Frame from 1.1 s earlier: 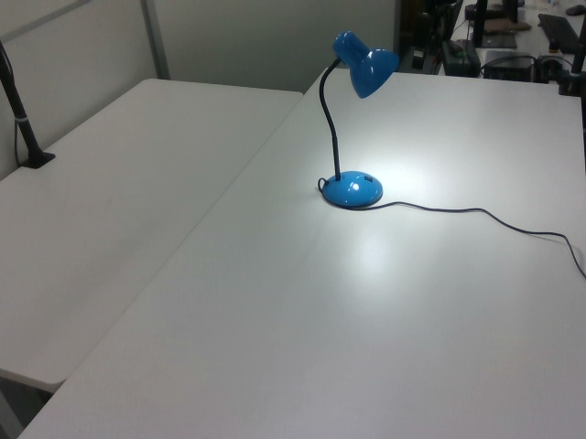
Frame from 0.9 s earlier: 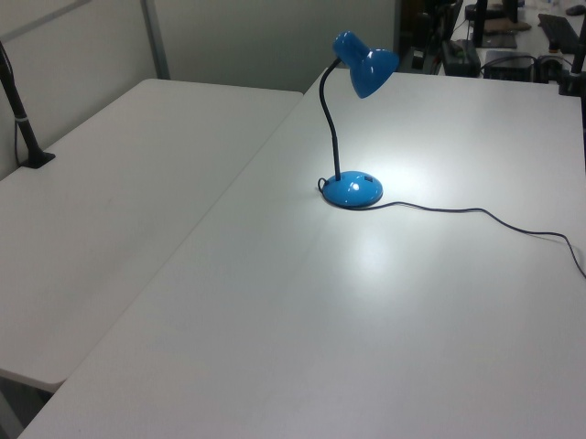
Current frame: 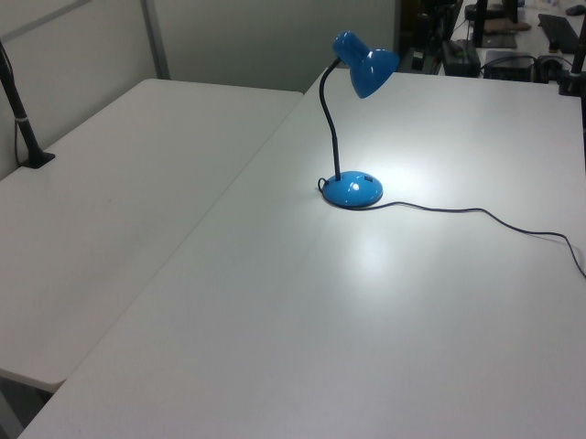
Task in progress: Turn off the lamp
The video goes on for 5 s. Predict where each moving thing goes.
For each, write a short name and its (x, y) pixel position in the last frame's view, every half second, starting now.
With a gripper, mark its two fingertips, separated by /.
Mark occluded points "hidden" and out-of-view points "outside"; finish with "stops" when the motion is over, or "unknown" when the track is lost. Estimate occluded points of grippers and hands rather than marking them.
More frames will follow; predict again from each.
gripper: (431, 56)/(417, 69) (433, 58)/(421, 71) (443, 62)/(449, 77) (447, 105)/(455, 118) (429, 143)/(430, 143) (394, 173)/(394, 173) (380, 178)/(380, 178) (375, 179)/(375, 179) stops

